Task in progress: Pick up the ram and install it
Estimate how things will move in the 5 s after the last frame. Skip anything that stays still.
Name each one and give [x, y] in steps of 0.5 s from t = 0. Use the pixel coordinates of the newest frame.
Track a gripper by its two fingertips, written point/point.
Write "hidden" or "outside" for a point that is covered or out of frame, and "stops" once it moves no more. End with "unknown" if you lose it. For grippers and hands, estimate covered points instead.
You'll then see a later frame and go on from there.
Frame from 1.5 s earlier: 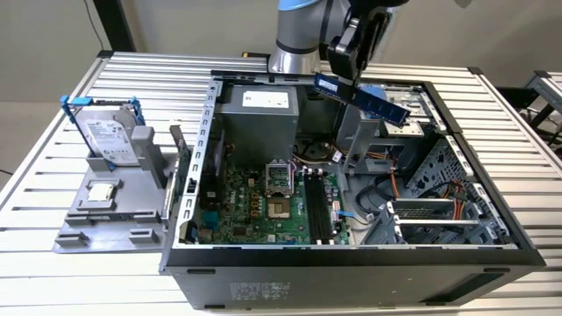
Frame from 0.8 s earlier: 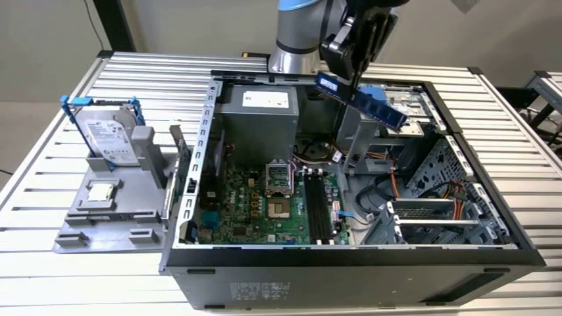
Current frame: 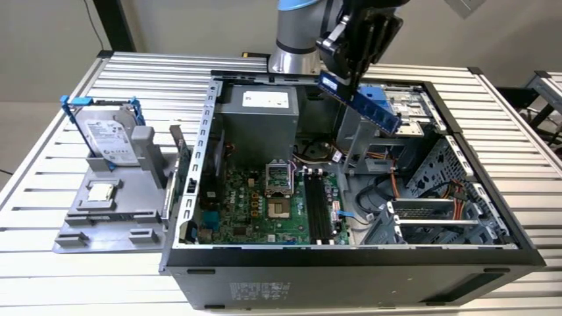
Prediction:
blue RAM stick: [359, 103] [358, 104] [357, 105] [356, 106] [354, 107] [352, 108] [351, 108] [349, 109] [347, 110] [347, 112] [350, 115]

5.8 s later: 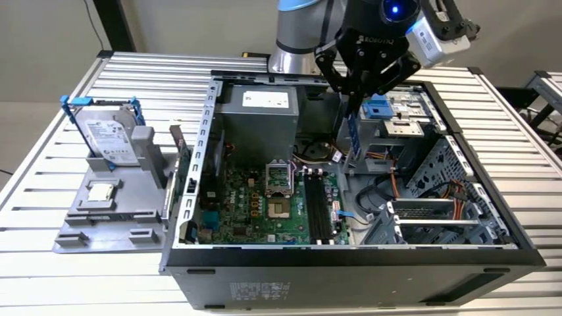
blue RAM stick: [352, 123] [351, 127] [349, 132] [347, 136] [345, 141] [344, 146] [342, 150] [339, 155] [336, 160] [335, 164] [334, 167]
gripper: [349, 114]/[349, 114] [347, 119]/[347, 119] [346, 124]/[346, 124] [344, 128]/[344, 128] [343, 133]/[343, 133] [342, 137]/[342, 137] [339, 141]/[339, 141] [334, 145]/[334, 145] [333, 149]/[333, 149] [332, 152]/[332, 152] [332, 156]/[332, 156]

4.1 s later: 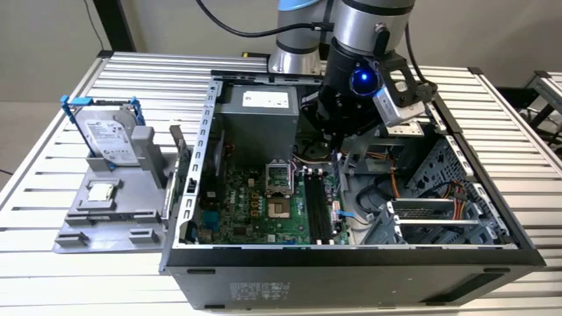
blue RAM stick: [335, 161] [335, 164] [334, 168] [334, 172] [333, 176] [333, 181] [332, 186] [331, 191] [331, 196] [330, 199] [330, 202]
gripper: [333, 149]/[333, 149] [332, 153]/[332, 153] [332, 157]/[332, 157] [333, 160]/[333, 160] [332, 164]/[332, 164] [330, 167]/[330, 167] [329, 170]/[329, 170] [330, 178]/[330, 178] [329, 184]/[329, 184] [325, 188]/[325, 188] [327, 190]/[327, 190]

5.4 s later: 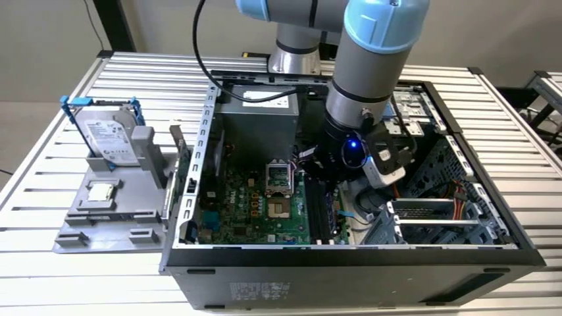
gripper: [327, 192]/[327, 192] [328, 193]/[328, 193] [328, 193]/[328, 193] [328, 192]/[328, 192] [327, 190]/[327, 190] [326, 191]/[326, 191] [326, 192]/[326, 192] [325, 194]/[325, 194] [324, 195]/[324, 195] [326, 195]/[323, 195] [350, 188]/[303, 187]

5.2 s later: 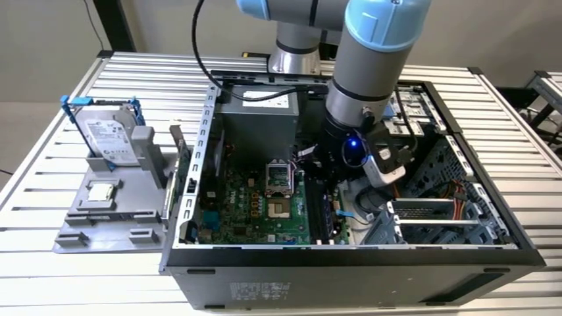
gripper: [352, 185]/[304, 184] [354, 179]/[305, 178] [328, 183]/[328, 183] stops

